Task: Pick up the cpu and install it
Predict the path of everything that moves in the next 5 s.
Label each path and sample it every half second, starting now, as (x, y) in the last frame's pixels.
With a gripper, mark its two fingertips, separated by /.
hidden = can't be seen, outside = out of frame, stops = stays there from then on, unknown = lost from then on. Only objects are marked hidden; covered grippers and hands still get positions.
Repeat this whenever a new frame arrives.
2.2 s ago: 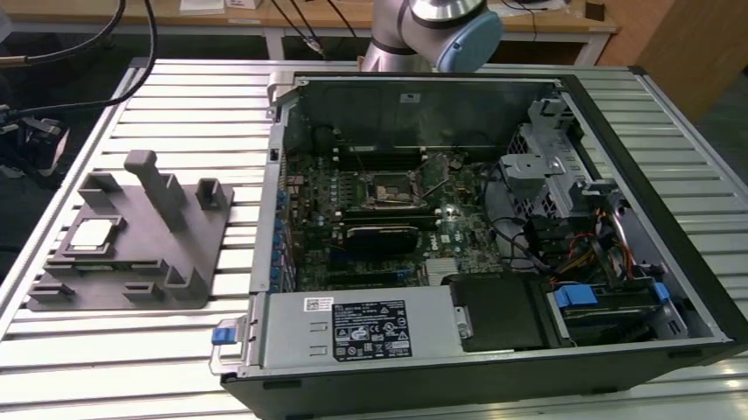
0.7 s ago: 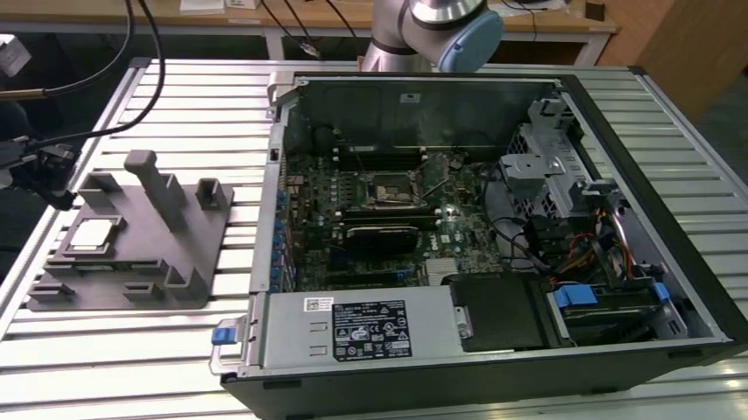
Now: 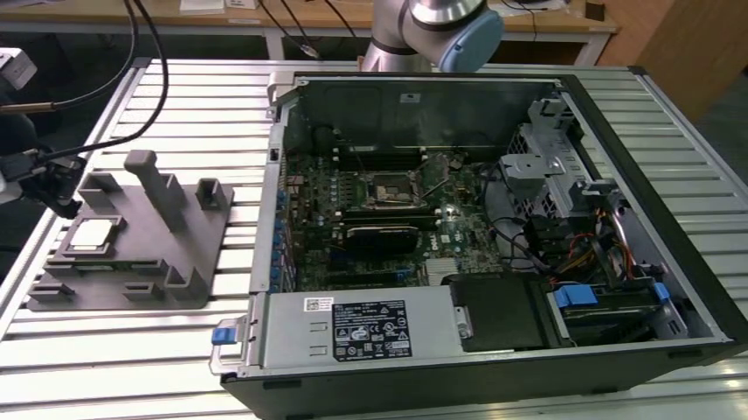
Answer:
gripper: (73, 211)/(73, 211) (75, 219)/(75, 219) (79, 224)/(78, 224) (83, 228)/(82, 228) (86, 232)/(86, 232) (89, 232)/(89, 232) (90, 232)/(89, 232) (93, 232)/(86, 232) (100, 232)/(78, 232) (106, 231)/(71, 231) (109, 231)/(72, 231)

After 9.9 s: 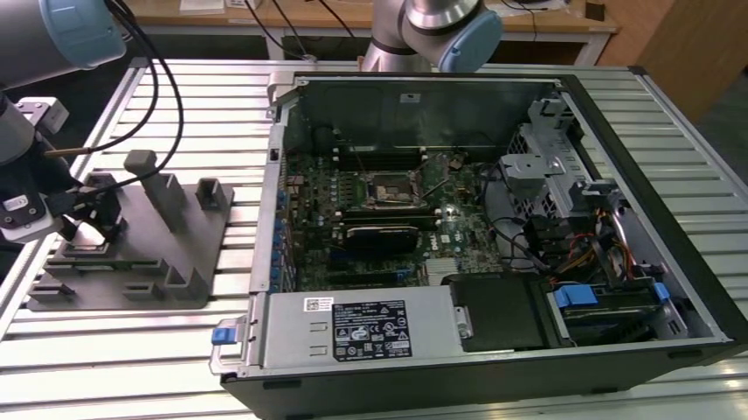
silver square CPU: (91, 233) (91, 233) (90, 233) (88, 231) (86, 229) (81, 225) (75, 220) (70, 215) (64, 210) (59, 205) (54, 200)
gripper: (113, 235)/(78, 235) (112, 235)/(79, 235) (112, 235)/(79, 235) (111, 234)/(79, 235) (108, 230)/(75, 231) (104, 226)/(70, 226) (100, 221)/(66, 221) (95, 216)/(61, 216) (91, 210)/(56, 211) (86, 205)/(51, 205) (82, 200)/(45, 200)

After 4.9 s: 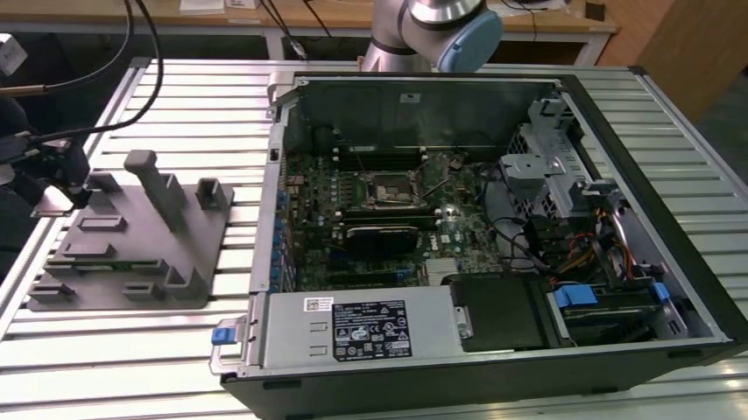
silver square CPU: (55, 201) (49, 196) (43, 190) (36, 183) (30, 177) (23, 170) (16, 162) (10, 155) (5, 148) (2, 142) (0, 135)
gripper: (83, 201)/(47, 201) (78, 196)/(41, 196) (74, 190)/(36, 191) (68, 184)/(30, 184) (62, 177)/(23, 177) (57, 171)/(17, 171) (51, 164)/(11, 164) (46, 158)/(4, 158) (40, 151)/outside (34, 144)/outside (28, 137)/outside

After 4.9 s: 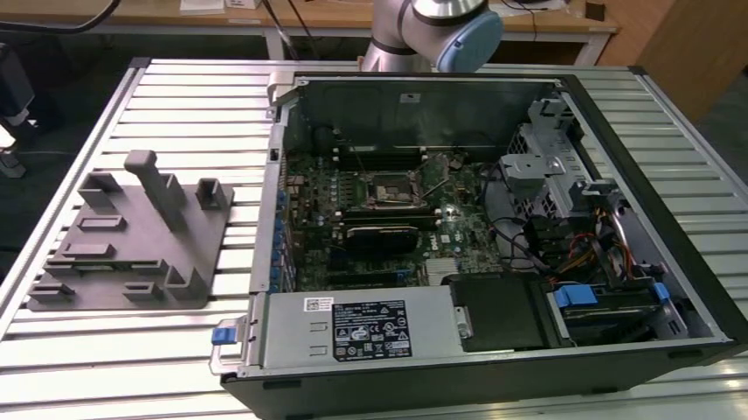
silver square CPU: (0, 136) (0, 131) hidden hidden hidden hidden hidden hidden hidden (0, 105) (1, 104)
gripper: (29, 139)/outside (23, 131)/outside (16, 123)/outside (11, 117)/outside (5, 110)/outside (2, 107)/outside (3, 106)/outside (9, 107)/outside (16, 107)/outside (22, 107)/outside (30, 106)/outside

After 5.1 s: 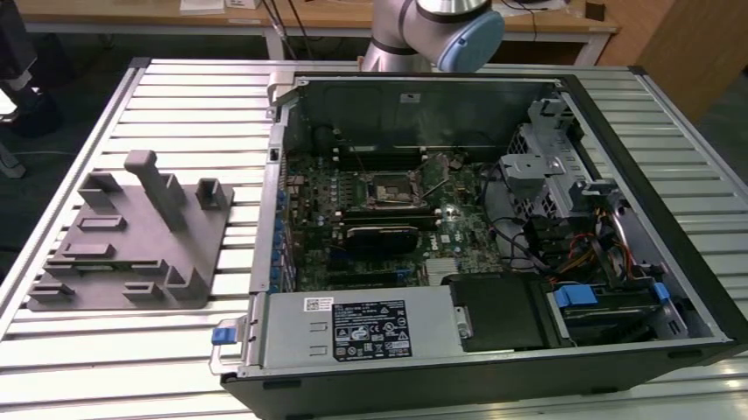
silver square CPU: (1, 104) (6, 104) (14, 104) (23, 104) (32, 104) (42, 104) (52, 104) (63, 104) (74, 104) (86, 104) (95, 104)
gripper: (31, 106)/outside (40, 106)/outside (50, 106)/(3, 106) (60, 106)/(13, 106) (69, 106)/(22, 106) (78, 106)/(31, 106) (87, 106)/(41, 106) (97, 106)/(51, 106) (107, 106)/(61, 106) (118, 106)/(72, 106) (129, 106)/(83, 106)

